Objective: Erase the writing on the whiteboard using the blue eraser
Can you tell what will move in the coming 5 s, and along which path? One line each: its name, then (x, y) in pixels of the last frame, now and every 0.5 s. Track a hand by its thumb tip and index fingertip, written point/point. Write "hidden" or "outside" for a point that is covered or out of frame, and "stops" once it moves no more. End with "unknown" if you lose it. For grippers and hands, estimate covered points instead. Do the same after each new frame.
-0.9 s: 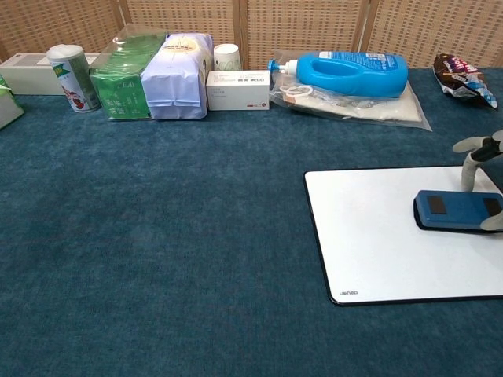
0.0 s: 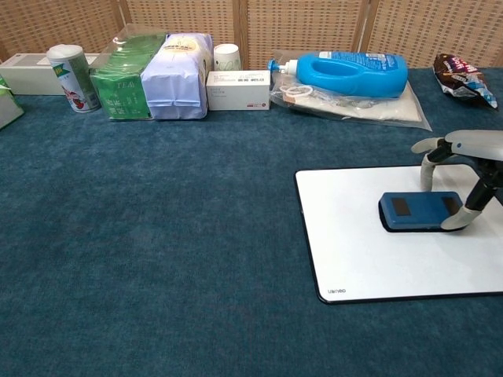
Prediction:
blue eraser: (422, 211) (387, 211) (364, 209) (379, 208) (414, 203) (448, 170) (442, 168) (440, 181) stops
black-framed whiteboard: (413, 232) (383, 231) (373, 231) stops
five-fingered robot hand: (443, 225)/(426, 190) (407, 224)/(390, 189) (385, 221)/(368, 187) (400, 221)/(384, 186) (434, 216)/(419, 182) (469, 183)/(455, 147) (467, 170)/(446, 122) outside outside outside outside

